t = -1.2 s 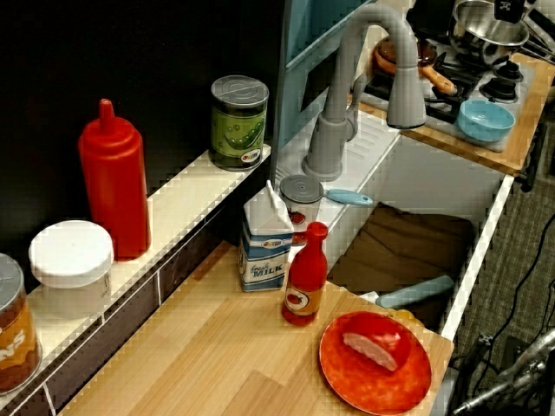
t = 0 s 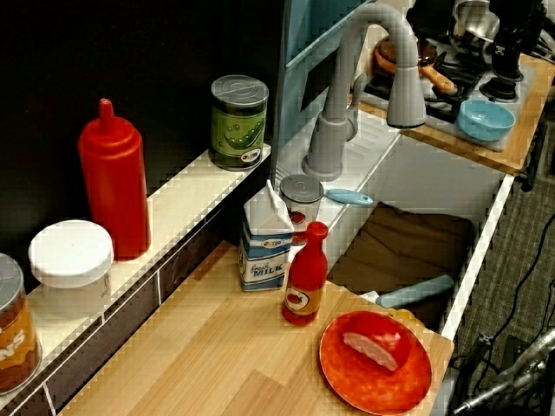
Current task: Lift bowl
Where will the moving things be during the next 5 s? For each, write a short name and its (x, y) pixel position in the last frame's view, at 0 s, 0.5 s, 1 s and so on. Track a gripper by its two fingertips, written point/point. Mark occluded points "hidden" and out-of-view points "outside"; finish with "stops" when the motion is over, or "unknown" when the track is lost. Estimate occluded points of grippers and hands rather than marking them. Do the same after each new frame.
light blue bowl: (486, 120) (486, 120) (486, 120) (486, 120) (486, 120) (486, 120) (484, 122) (486, 120) (499, 101) (512, 82) hidden
black robot gripper: (504, 75)/(516, 54) (500, 93)/(513, 72) (497, 112)/(510, 89) (490, 122)/(504, 99) (483, 132)/(497, 109) (477, 143)/(491, 119) (472, 143)/(483, 126) (471, 139)/(479, 127) (486, 121)/(493, 110) (500, 104)/(506, 93) outside

